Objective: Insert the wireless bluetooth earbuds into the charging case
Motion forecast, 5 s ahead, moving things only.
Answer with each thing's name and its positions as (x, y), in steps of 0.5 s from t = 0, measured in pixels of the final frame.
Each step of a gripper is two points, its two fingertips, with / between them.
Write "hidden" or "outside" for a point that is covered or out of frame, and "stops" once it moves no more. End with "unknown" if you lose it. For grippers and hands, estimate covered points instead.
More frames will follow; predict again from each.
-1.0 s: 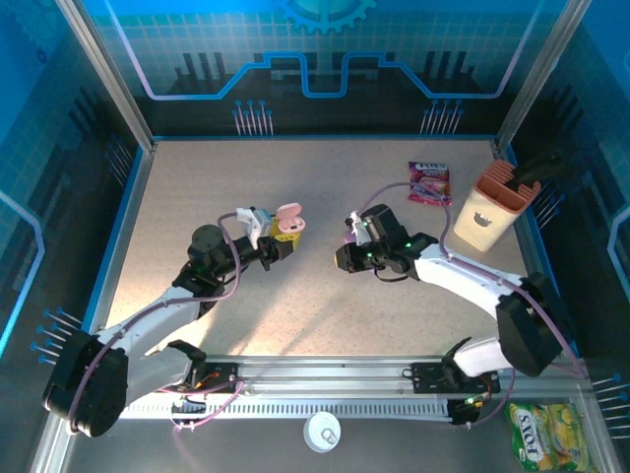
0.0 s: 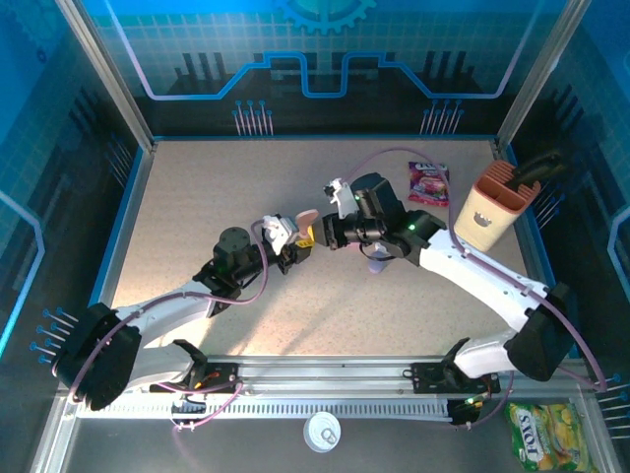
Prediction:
robot's right gripper: (312, 231)/(316, 229) (302, 229)/(306, 227) (300, 228)/(304, 227) (298, 229)/(306, 227) (301, 231)/(308, 229) (308, 230)/(319, 226) (305, 216)/(311, 214) (304, 218)/(309, 216) (313, 221)/(320, 218) (315, 223)/(330, 226) (312, 223)/(317, 228)

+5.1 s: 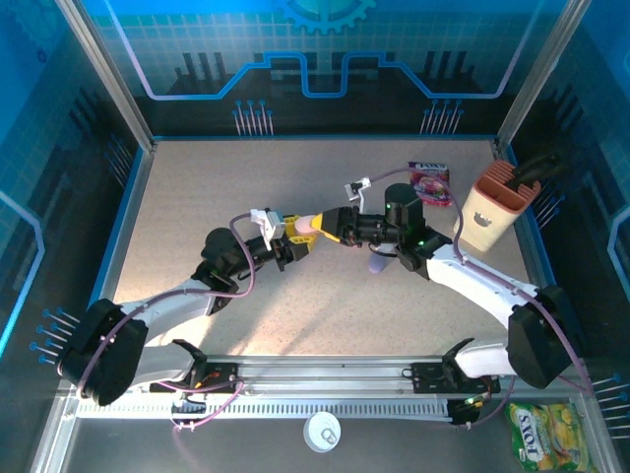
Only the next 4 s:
pink earbud charging case: (307, 225) (323, 244) (338, 263) (351, 277) stops
robot's left gripper: (310, 224)/(316, 235) (305, 217)/(321, 248) (310, 246)/(323, 279) (311, 255)/(322, 287) (264, 223)/(291, 245) (228, 224)/(260, 235) (209, 223)/(241, 224) stops
robot's right gripper: (314, 224)/(317, 227) (326, 228)/(328, 230) (352, 262)/(356, 264) (349, 267)/(365, 272) (387, 229)/(419, 231) (408, 242)/(442, 236) (406, 225)/(438, 220) stops

